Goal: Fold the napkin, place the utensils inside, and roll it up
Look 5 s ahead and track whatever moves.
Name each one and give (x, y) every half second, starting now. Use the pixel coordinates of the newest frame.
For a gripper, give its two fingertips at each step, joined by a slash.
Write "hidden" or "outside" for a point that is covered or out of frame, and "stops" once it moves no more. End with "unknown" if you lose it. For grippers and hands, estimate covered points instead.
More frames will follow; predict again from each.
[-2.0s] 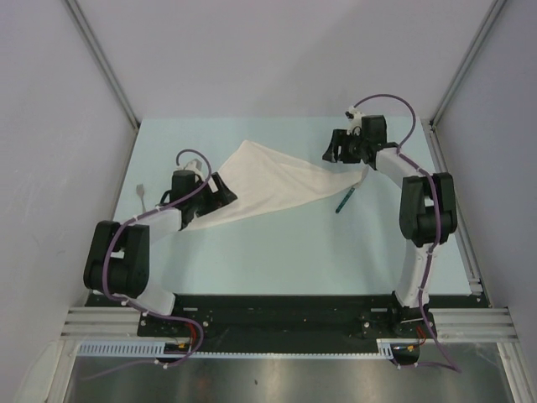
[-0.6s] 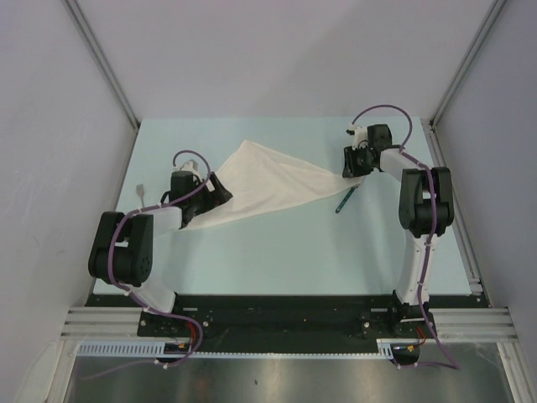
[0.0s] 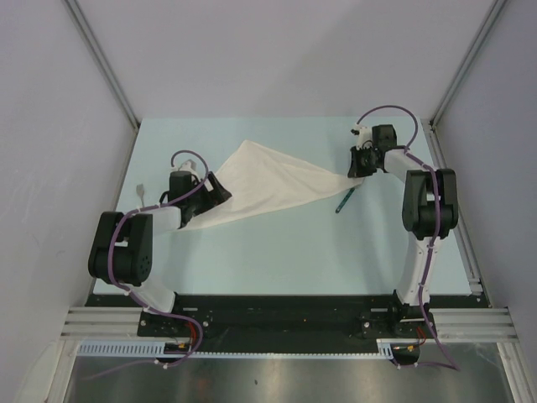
robot's left gripper: (210, 204)/(229, 194) (210, 204)/(229, 194) (210, 204)/(229, 194) (209, 196)/(229, 187) (197, 175)/(220, 169) (191, 177)/(215, 172) (187, 178)/(211, 171) stops
robot's right gripper: (350, 175)/(350, 175) (357, 175)/(357, 175) (358, 178)/(363, 178) (357, 163)/(372, 165) (358, 166)/(370, 171) (362, 170)/(370, 174) (376, 173)/(376, 173) (383, 183)/(388, 184) (335, 201)/(342, 204) (338, 199)/(345, 203) (344, 202)/(350, 205)

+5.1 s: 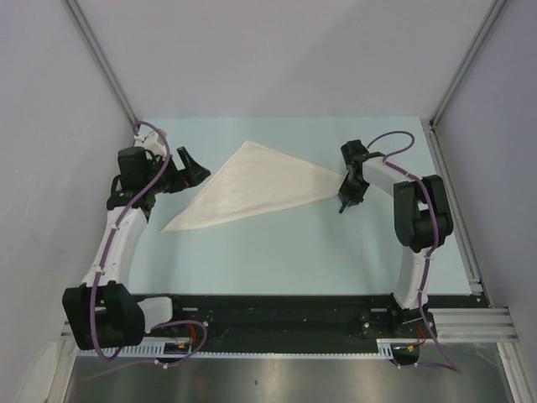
green-handled knife: (355, 191) (379, 192) (348, 174) (282, 177) (267, 189) (255, 201) (254, 202) (254, 202) (253, 202) (259, 187) (263, 180)
robot's left gripper: (187, 178)/(208, 172) (185, 178)/(206, 172) (185, 179)/(206, 172) (198, 180)/(215, 172) (225, 188)/(236, 178) (225, 187)/(235, 178) (230, 187)/(233, 183) (233, 183)/(234, 182) (233, 184)/(233, 184) (229, 170)/(229, 170) (238, 169)/(238, 169)
robot's right gripper: (345, 202)/(350, 204) (370, 205)/(371, 206) (342, 185)/(343, 186) (286, 191)/(287, 190) (275, 204)/(276, 203) (269, 213)/(269, 212) (268, 213)/(268, 212) (267, 215)/(268, 213) (266, 217)/(272, 208) (295, 183)/(317, 169) (296, 184)/(316, 171)

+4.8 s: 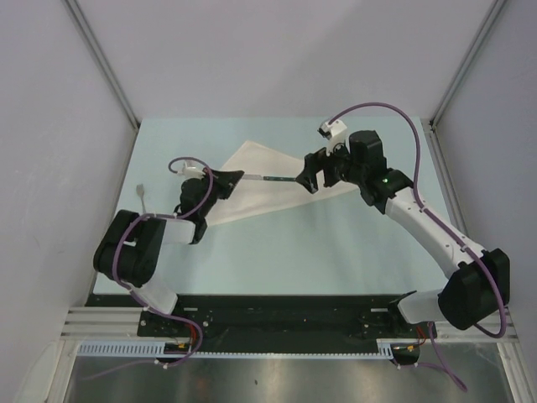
green-handled knife: (263, 178) (262, 181) (261, 184) (260, 187) (259, 189) (259, 189) (259, 189) (260, 190) stops
robot's left gripper: (241, 171)/(241, 171) (239, 179)/(239, 179) (240, 182)/(241, 180) (233, 194)/(239, 178) (202, 191)/(214, 172) (147, 193)/(167, 174) (148, 199)/(170, 183) (151, 199)/(173, 183) (151, 198)/(172, 183) (131, 205)/(150, 192) (148, 197)/(167, 188)
robot's right gripper: (297, 179)/(318, 165) (296, 182)/(315, 169) (296, 181)/(315, 168) (296, 181)/(315, 168) (296, 181)/(315, 168) (277, 182)/(297, 173) (258, 184)/(275, 179) (255, 184)/(272, 180) (258, 190)/(275, 185) (281, 158)/(300, 152) (294, 170)/(313, 167)

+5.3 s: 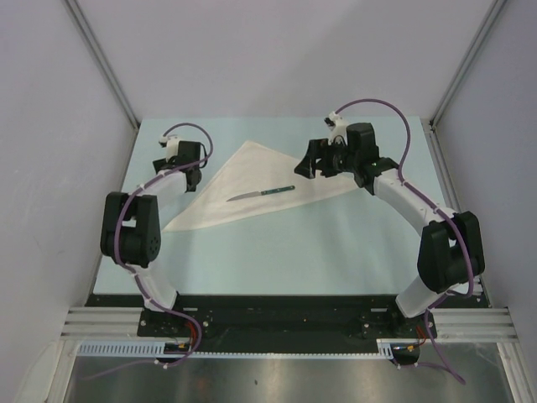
robot's left gripper: (162, 186)/(181, 180) (157, 179)/(177, 174) (147, 188)/(165, 181) (143, 213)/(160, 198) (140, 223)/(151, 202) (144, 223)/(154, 200) (145, 221)/(150, 197) (143, 194)/(160, 171) (123, 171)/(150, 166) (108, 181)/(131, 174) (112, 196)/(135, 190)
robot's right gripper: (296, 170)/(314, 166) (300, 169)/(318, 167) (302, 169)/(320, 168) (303, 170)/(320, 169) (303, 170)/(320, 170) (304, 172)/(321, 171) (306, 172)/(323, 172) stops

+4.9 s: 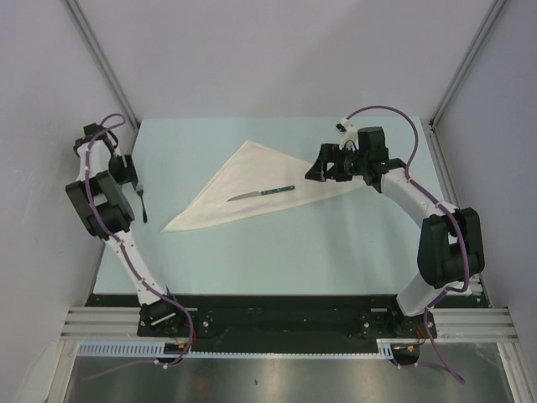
robot's left gripper: (112, 195)/(134, 189) (117, 192)/(142, 189) (118, 194)/(143, 191) (124, 194)/(147, 195) (132, 194)/(141, 195) (136, 195)/(136, 195) (136, 190)/(138, 190) (112, 199)/(132, 194) (119, 199)/(144, 194) (128, 200)/(140, 198) (135, 198)/(135, 198)

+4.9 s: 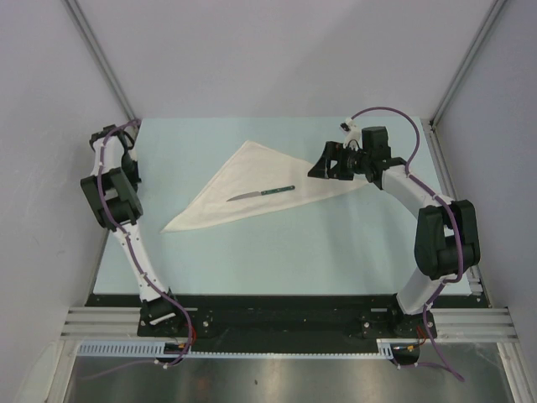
small metal fork: hidden hidden (128, 165) (199, 175) (249, 190) (260, 182) (265, 176) (269, 182) (271, 189) (270, 194) (269, 195)
robot's left gripper: (134, 199)/(135, 199) (137, 190)/(137, 190) (124, 158)/(124, 158) (203, 162)/(203, 162) (252, 179)/(252, 179) (253, 172)/(253, 172) (262, 174)/(262, 174) (264, 182)/(264, 182) (266, 189)/(266, 189) (265, 194)/(266, 194) (264, 204)/(266, 183)
robot's right gripper: (309, 174)/(325, 175) (309, 174)/(325, 175) (309, 174)/(325, 175) (311, 170)/(328, 171) (301, 186)/(318, 186) (287, 196)/(304, 193) (291, 199)/(308, 195) (291, 196)/(307, 192) stops

